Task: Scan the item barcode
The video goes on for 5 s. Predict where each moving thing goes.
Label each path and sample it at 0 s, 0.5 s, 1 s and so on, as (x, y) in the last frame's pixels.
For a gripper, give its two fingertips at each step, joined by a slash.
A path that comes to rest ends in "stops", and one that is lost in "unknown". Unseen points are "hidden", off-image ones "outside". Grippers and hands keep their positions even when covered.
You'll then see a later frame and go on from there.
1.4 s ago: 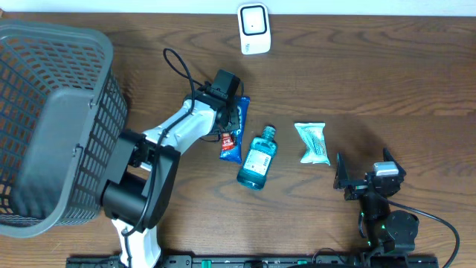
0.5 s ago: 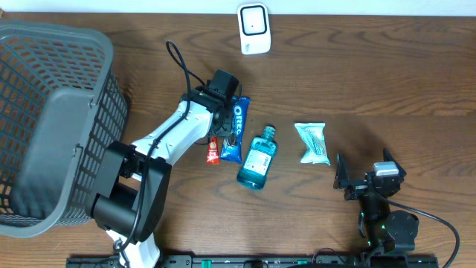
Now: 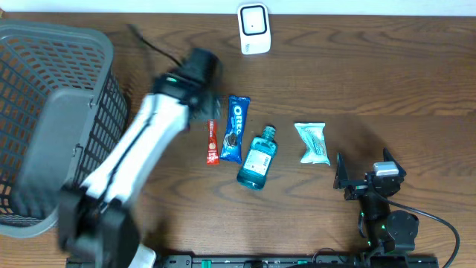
robot's left gripper: (174, 103)/(211, 105) (46, 81)/(92, 57) outside/(38, 74) outside outside/(7, 167) outside/(45, 189) outside/(75, 184) outside/(79, 185) outside/(79, 185) outside/(79, 185) outside/(71, 184)
robot's right gripper: (341, 153)/(382, 149) (340, 153)/(382, 149) (340, 153)/(382, 149) (340, 153)/(382, 149) (341, 153)/(382, 149) (327, 156)/(361, 147) (307, 140)/(336, 140) (281, 134)/(308, 136) (284, 137)/(320, 134) (303, 146)/(329, 140) (317, 142)/(318, 142)

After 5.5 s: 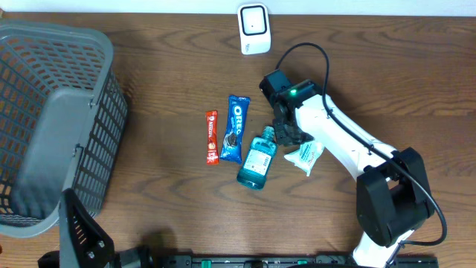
light teal wipes packet: (309, 152) (307, 153) (297, 149) (287, 144) (250, 150) (234, 141) (235, 144) (237, 146) (241, 135) (262, 101) hidden
robot's left gripper: outside/(67, 183) outside/(67, 183) outside/(66, 184) outside/(66, 184) outside/(66, 184) outside/(66, 184) outside/(66, 184) outside/(73, 224) (10, 251)/(105, 256) (32, 205)/(108, 213) (69, 166)/(126, 171)
robot's right gripper: (291, 139)/(304, 136) (290, 142)/(319, 147) (305, 154)/(309, 155) (297, 140)/(298, 140) (246, 157)/(247, 157) (231, 149)/(232, 149) (234, 153)/(234, 152) (236, 156)/(236, 155) (238, 150)/(237, 149) (268, 108)/(269, 107) (286, 47)/(287, 46)

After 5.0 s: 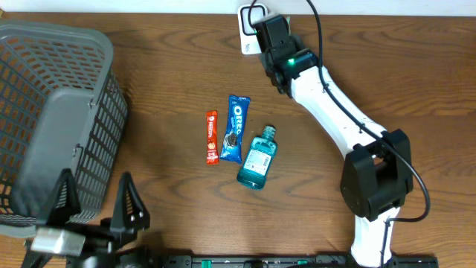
light teal wipes packet: hidden (277, 25) (274, 25) (271, 23) (277, 21) (323, 17) (373, 41) (430, 80) (457, 139) (464, 144) hidden
robot's left gripper: (69, 166)/(126, 171) (96, 143)/(145, 152) (101, 140)/(143, 142) (104, 141)/(145, 142) (106, 142)/(146, 142) (126, 140)/(164, 150) (146, 141)/(182, 157) (135, 140)/(171, 149) (137, 142)/(171, 148) (138, 143)/(172, 149) (145, 147)/(182, 158)
robot's right gripper: (286, 47)/(287, 46) (277, 30)/(278, 29) (277, 25)/(277, 24) (275, 27)/(276, 26) (275, 24)/(276, 23) (314, 16)/(315, 15) (373, 44)/(375, 43) (436, 85)/(437, 85) (461, 130)/(462, 131) (457, 138)/outside (411, 83)/(448, 95)

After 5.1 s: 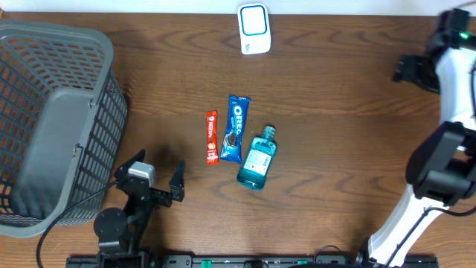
blue Oreo pack: (235, 129) (235, 129) (235, 129) (235, 129) (235, 129) (235, 129) (244, 136) (239, 134) (226, 127) (216, 122) (219, 127)
robot's left gripper: (146, 149)/(183, 160) (133, 149)/(173, 157) stops
robot's right gripper: (401, 78)/(438, 90) (317, 85)/(351, 89) (251, 95)/(281, 95) (215, 107)/(250, 105) (222, 118)/(246, 119) (223, 120)/(242, 121) (248, 130)/(249, 130) (226, 130)/(227, 130) (204, 119)/(204, 120) (208, 114)/(208, 115) (210, 119)/(210, 119)

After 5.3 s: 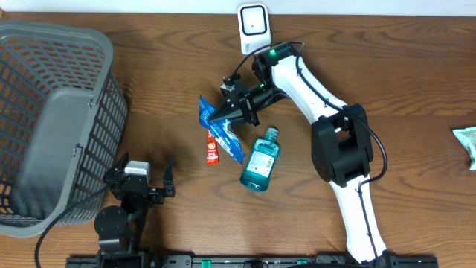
blue Oreo pack: (221, 130) (236, 137) (230, 112) (240, 74) (267, 33) (279, 17) (275, 17) (279, 28) (378, 63) (442, 97) (444, 119)
robot's right gripper: (212, 122)/(212, 122) (227, 131)/(227, 131) (226, 100)/(226, 100) (243, 63)/(243, 64) (271, 21)/(271, 22) (289, 2)/(289, 2) (282, 13)/(282, 13) (284, 19)/(284, 20) (391, 51)/(391, 51) (467, 88)/(467, 88) (446, 113)/(456, 118)

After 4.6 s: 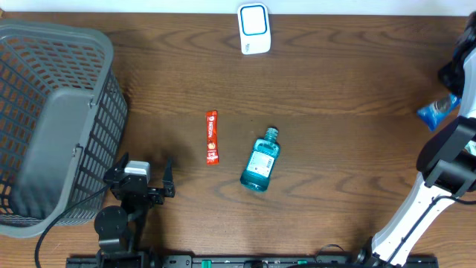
blue Oreo pack: (448, 103) (443, 123) (443, 123) (443, 123) (453, 129) hidden hidden (455, 138) stops
robot's right gripper: (463, 95)/(463, 95) (443, 111)/(464, 123) (432, 109)/(432, 109) (430, 117)/(430, 117) (464, 136)/(464, 136) (449, 83)/(463, 97) (349, 84)/(381, 107) (275, 114)/(299, 125) (265, 125)/(286, 134) (261, 126)/(281, 134) (262, 133)/(275, 138)

